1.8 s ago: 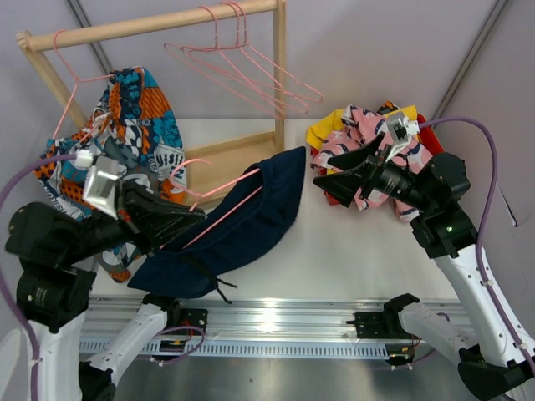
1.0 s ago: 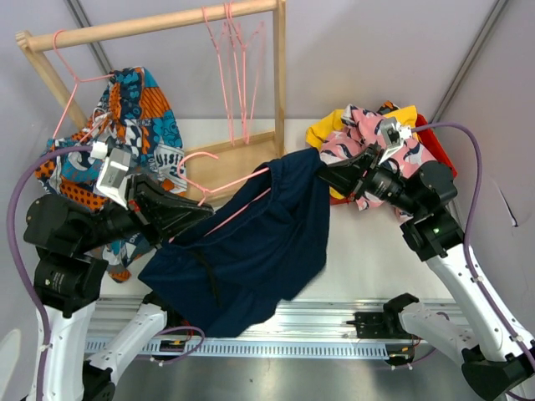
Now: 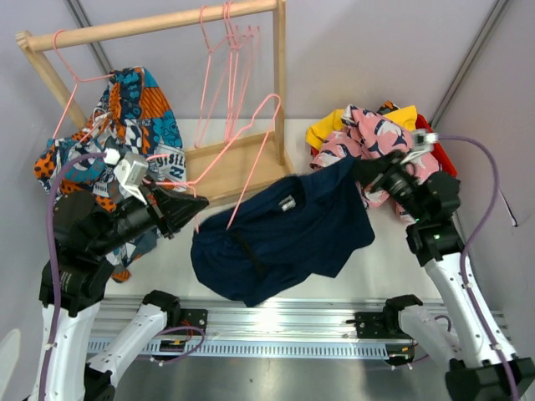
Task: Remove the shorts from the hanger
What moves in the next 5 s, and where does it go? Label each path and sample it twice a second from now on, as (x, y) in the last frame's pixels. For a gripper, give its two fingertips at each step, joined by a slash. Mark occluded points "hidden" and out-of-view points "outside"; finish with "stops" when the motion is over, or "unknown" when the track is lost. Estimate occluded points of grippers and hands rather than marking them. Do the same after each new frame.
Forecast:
navy blue shorts: (282, 234) (336, 178) (369, 147) (365, 167) stops
pink wire hanger: (224, 171) (173, 146) (160, 119) (178, 79) (165, 81) (175, 81) (194, 77) stops
robot's left gripper: (209, 198)/(209, 198) (171, 163)/(171, 163) (162, 150)/(162, 150) (177, 78)/(177, 78) (160, 66)/(160, 66) (177, 62)/(177, 62) (183, 86)/(197, 85) (103, 88)/(147, 80) (36, 123)/(78, 104) (45, 130)/(78, 111) (90, 122)/(104, 115)
robot's right gripper: (345, 160)/(345, 160) (358, 90)/(358, 90) (442, 31)/(442, 31) (383, 157)/(393, 162) (381, 159)/(392, 164) (380, 166)/(390, 170) (375, 166)/(399, 175) (375, 170)/(399, 179) (358, 171)/(381, 177) (338, 175)/(362, 178) (340, 182)/(364, 186)

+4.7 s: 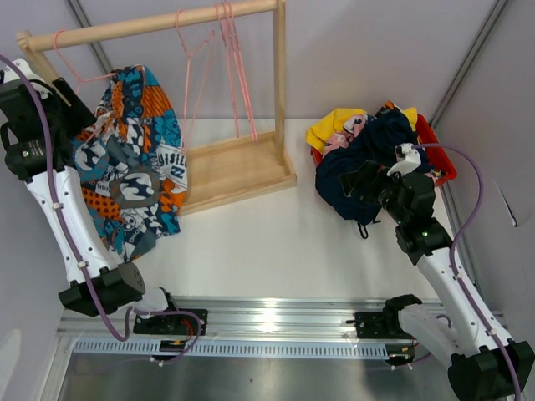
pink wire hanger: (195, 79) (191, 79) (196, 79) (200, 80) (206, 77) (205, 74) (199, 79) stops
teal and orange patterned shorts: (124, 167) (132, 167) (145, 170) (150, 175) (155, 218) (201, 228) (210, 232) (206, 219) (203, 212) (225, 208) (282, 220)
pink wire hanger: (88, 99) (100, 96) (133, 88) (138, 80) (171, 149) (212, 177) (216, 164) (217, 153) (217, 149) (216, 137) (275, 129)
robot's left gripper: (62, 124)/(87, 110) (103, 119)/(115, 114) (121, 85)/(135, 82) (109, 80)/(124, 78) (137, 158)/(151, 161) (186, 174)/(193, 183) (183, 150)/(192, 158) (187, 141)/(195, 148) (185, 136)/(193, 143) (169, 132)/(180, 138) (161, 127)/(161, 127)
robot's right gripper: (341, 176)/(365, 179) (339, 185)/(363, 189) (339, 185)/(362, 189) (339, 184)/(362, 188) (325, 164)/(345, 159) (305, 165)/(321, 150) (312, 165)/(329, 150) (302, 175)/(315, 160) (296, 172)/(296, 172) (348, 157)/(348, 157) (333, 178)/(333, 178)

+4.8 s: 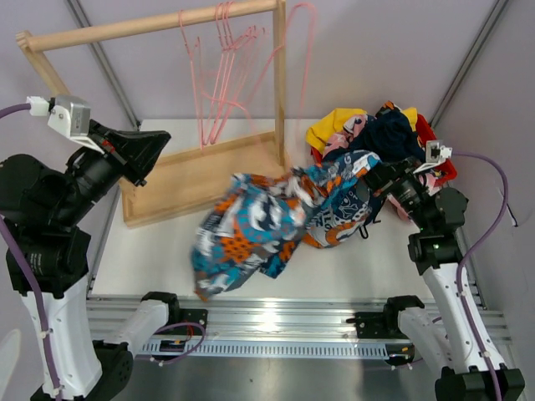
pink wire hanger: (196, 79) (197, 79) (198, 79) (199, 79) (200, 78) (201, 77) (200, 76) (200, 75) (193, 78) (170, 80) (202, 77)
teal and orange patterned shorts: (280, 217) (285, 225) (325, 190) (386, 125) (385, 137) (384, 149) stops
pink wire hanger: (278, 104) (271, 172) (267, 209) (267, 209) (267, 209) (267, 209) (268, 211) (268, 212) (246, 199) (210, 167) (234, 152)
robot's left gripper: (167, 131)/(169, 132) (177, 132)/(177, 132) (195, 158)/(211, 175) (204, 166)/(221, 184) (240, 198)/(263, 209) (258, 212)/(279, 224) (265, 225)/(282, 236) (279, 228)/(279, 228) (261, 213)/(261, 213) (226, 179)/(226, 179) (250, 156)/(250, 156)
robot's right gripper: (356, 160)/(356, 160) (303, 185)/(303, 185) (358, 91)/(358, 91) outside (400, 85)/(427, 99) (404, 115)/(429, 130) (403, 129)/(429, 143) (407, 135)/(434, 148) (409, 141)/(436, 154) (407, 141)/(433, 154) (411, 142)/(439, 155)

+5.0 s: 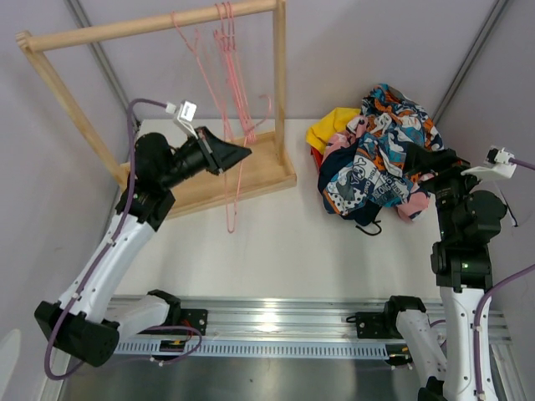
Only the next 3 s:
pink wire hanger: (206, 77) (196, 67) (189, 74) (187, 76) (190, 74) (194, 72) (194, 71)
pink wire hanger: (237, 150) (221, 99) (217, 78) (215, 75) (218, 74) (223, 72) (226, 71)
robot's left gripper: (250, 150)/(250, 150) (226, 88)/(226, 88) (223, 75)/(223, 75) (209, 61)/(209, 61) (204, 84)/(206, 62) (160, 125)/(184, 120) (126, 179)/(162, 176)
robot's right gripper: (411, 142)/(438, 155) (407, 147)/(433, 159) (402, 150)/(429, 162) (401, 153)/(428, 165) (402, 157)/(430, 169) (413, 149)/(443, 161) (430, 164)/(463, 177)

